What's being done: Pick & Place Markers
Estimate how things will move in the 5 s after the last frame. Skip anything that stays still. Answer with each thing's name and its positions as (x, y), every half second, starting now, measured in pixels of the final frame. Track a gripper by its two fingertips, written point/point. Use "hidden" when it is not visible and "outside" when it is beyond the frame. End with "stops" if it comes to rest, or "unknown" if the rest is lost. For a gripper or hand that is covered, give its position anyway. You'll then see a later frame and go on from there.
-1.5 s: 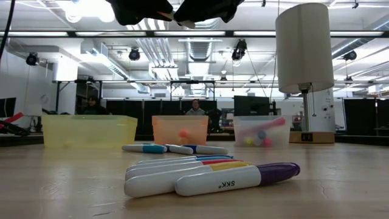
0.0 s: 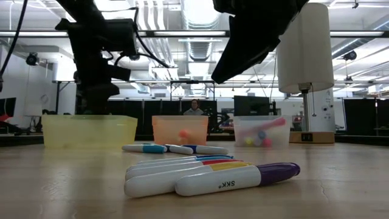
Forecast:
orange-capped marker: (89, 122) (87, 129) (84, 137) (82, 145) stops
blue-capped marker: (204, 150) (204, 150) (204, 150) (204, 150) (201, 150) (194, 143) (168, 78) (148, 37) (146, 24) (144, 16) (137, 29)
purple-capped marker: (175, 149) (175, 149) (175, 149) (175, 149) (164, 149) (156, 149) (163, 150) stops
robot's left gripper: (101, 114)/(102, 116) (103, 112)/(106, 115) (138, 79)/(143, 76) (154, 4)/outside (148, 15)/(146, 0) (147, 19)/(145, 5) (148, 17)/(144, 7) (147, 16)/(143, 5) (148, 17)/(143, 6) (148, 17)/(145, 8) (147, 14)/(146, 11)
robot's right gripper: (215, 80)/(217, 82) (216, 92)/(218, 94) (217, 117)/(220, 118) (215, 148)/(218, 146) (212, 160)/(214, 159) (209, 145)/(210, 144) (182, 82)/(183, 83) (162, 41)/(162, 41) (154, 19)/(155, 20) (156, 21)/(157, 21) (155, 21)/(158, 23)

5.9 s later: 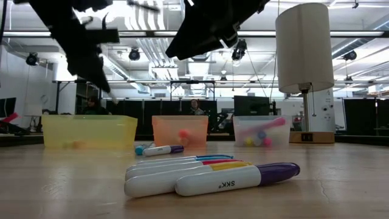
blue-capped marker: (106, 89) (84, 118) (67, 141) stops
purple-capped marker: (238, 179) (238, 179) (238, 179) (238, 179) (238, 179) (208, 172) (218, 175) (196, 104) (178, 57) (165, 30) (163, 23)
yellow-capped marker: (188, 178) (188, 178) (188, 178) (188, 178) (188, 178) (185, 173) (182, 166) stops
blue-capped marker: (184, 162) (184, 162) (184, 162) (184, 162) (184, 162) (182, 161) (171, 157) stops
red-capped marker: (184, 171) (184, 171) (184, 171) (184, 171) (184, 171) (182, 168) (177, 162) stops
light-blue-capped marker: (181, 165) (181, 165) (181, 165) (181, 165) (181, 165) (180, 164) (173, 159) stops
robot's left gripper: (108, 85)/(109, 86) (92, 110)/(93, 112) (94, 111)/(98, 114) (151, 64)/(152, 56) (157, 9)/outside (157, 9)/outside (157, 9)/outside (157, 8)/outside (165, 17)/(162, 0) (168, 24)/(166, 9) (167, 25)/(165, 11)
robot's right gripper: (170, 55)/(179, 58) (169, 55)/(179, 58) (173, 67)/(180, 70) (215, 109)/(205, 113) (248, 133)/(229, 137) (299, 175)/(267, 173) (269, 190)/(259, 187) (233, 104)/(233, 104) (193, 57)/(193, 57) (181, 31)/(181, 31) (179, 23)/(179, 24)

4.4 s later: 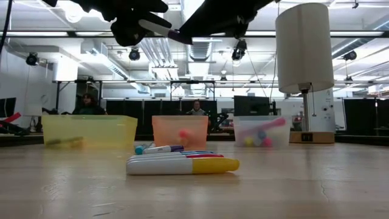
purple-capped marker: (165, 32) (163, 23) (163, 23) (157, 32) (127, 75) (98, 106) (83, 134) (83, 143) stops
yellow-capped marker: (182, 166) (182, 166) (182, 166) (182, 166) (182, 166) (182, 166) (182, 166) (182, 166) (182, 166) (182, 165) (181, 155)
robot's left gripper: (168, 24)/(166, 9) (167, 25)/(165, 11) (166, 23)/(165, 16) (165, 25)/(164, 21) (127, 77)/(128, 76) (105, 106)/(106, 107) (98, 112)/(102, 114) (117, 101)/(123, 100) (161, 6)/outside outside outside
robot's right gripper: (183, 35)/(183, 35) (179, 26)/(180, 26) (179, 24)/(179, 24) (179, 26)/(182, 29) (189, 44)/(194, 48) (189, 44)/(195, 50) (191, 49)/(197, 53) (200, 69)/(202, 72) (228, 103)/(221, 109) (221, 130)/(214, 135) (212, 180)/(210, 178)

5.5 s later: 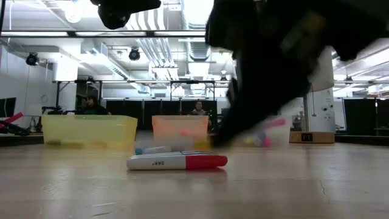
yellow-capped marker: (181, 144) (184, 43) (179, 11) (175, 4) (173, 1) (169, 8) (144, 43) (115, 87) (102, 120) (101, 142) (106, 144)
robot's left gripper: (157, 2)/outside (157, 2)/outside (156, 4)/outside (160, 2)/outside outside outside (144, 42)/(145, 42) (114, 86)/(116, 86) (107, 110)/(109, 110) (106, 110)/(111, 111) (128, 94)/(134, 93)
robot's right gripper: (213, 145)/(213, 145) (201, 48)/(201, 49) (192, 18)/(192, 20) (185, 6)/(185, 8) (183, 7)/(184, 8) (180, 0)/(182, 7) (189, 18)/(193, 31) (191, 22)/(195, 34) (191, 22)/(195, 34) (191, 23)/(195, 35) (191, 60)/(194, 71)

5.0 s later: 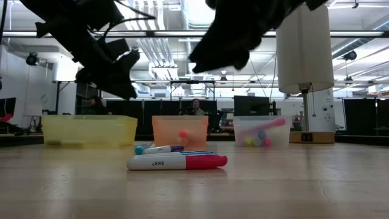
blue-capped marker: (171, 157) (171, 157) (171, 156) (170, 155) (164, 113) (154, 65) (147, 29) (145, 11) (145, 10) (142, 24) (129, 59)
robot's left gripper: (128, 94)/(134, 93) (149, 55)/(153, 50) (151, 19)/(153, 10) (150, 20)/(152, 12) (151, 19)/(152, 11) (150, 12)/(146, 1) (149, 11)/outside (149, 11)/outside (148, 9)/(146, 4) (149, 11)/(148, 9) (131, 58)/(132, 58)
robot's right gripper: (191, 60)/(194, 71) (194, 113)/(193, 117) (200, 158)/(198, 155) (200, 161)/(199, 160) (181, 119)/(181, 120) (177, 66)/(177, 67) (168, 34)/(169, 35) (165, 13)/(166, 15) (166, 15)/(166, 16) (162, 13)/(164, 16) (169, 13)/(172, 18)

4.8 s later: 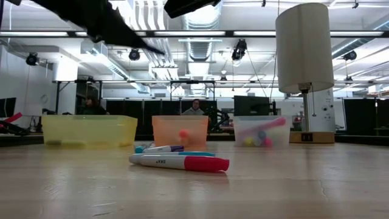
blue-capped marker: (139, 44) (115, 82) (108, 102) (99, 128) (94, 143) stops
red-capped marker: (184, 162) (184, 162) (184, 162) (184, 162) (184, 162) (184, 162) (183, 163) (181, 162) (179, 161) (165, 165) (162, 166)
robot's left gripper: (144, 42)/(145, 41) (118, 81)/(119, 81) (109, 103)/(111, 104) (110, 103)/(116, 104) (138, 86)/(143, 82) (156, 45)/(157, 36) outside outside outside outside outside
robot's right gripper: (168, 12)/(171, 17) (173, 23)/(175, 26) (174, 27)/(177, 30) (175, 30)/(178, 33) (185, 67)/(187, 70) (191, 72)/(192, 84) (178, 134)/(184, 139) (196, 178)/(200, 177) (203, 169)/(203, 169) (172, 100)/(172, 100) (185, 117)/(187, 119)

